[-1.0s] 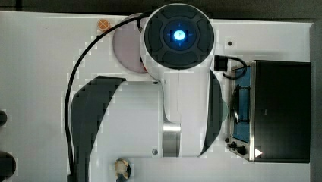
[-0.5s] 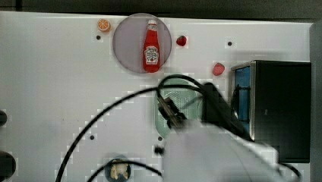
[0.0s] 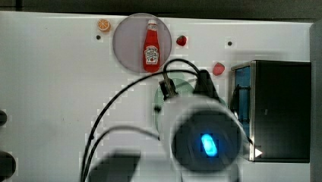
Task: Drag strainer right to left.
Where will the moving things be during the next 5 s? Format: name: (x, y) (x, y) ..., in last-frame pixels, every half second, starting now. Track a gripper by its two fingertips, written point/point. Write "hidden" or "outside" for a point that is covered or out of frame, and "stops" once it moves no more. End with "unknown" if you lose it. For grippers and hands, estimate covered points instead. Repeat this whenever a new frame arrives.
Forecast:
green oval strainer: (176, 110) (175, 110) (172, 110) (169, 110) (163, 110) (145, 108) (126, 110) (110, 109) (91, 106) (74, 104) (67, 108)
gripper: (181, 126)/(168, 93) (171, 132)/(166, 110) (165, 122)/(163, 102) (161, 121)/(161, 101) (146, 123)/(145, 102) (127, 119)/(125, 99) (110, 117)/(107, 97) (95, 120)/(94, 100) (77, 120)/(78, 99) (58, 118)/(59, 98) (55, 122)/(56, 102)

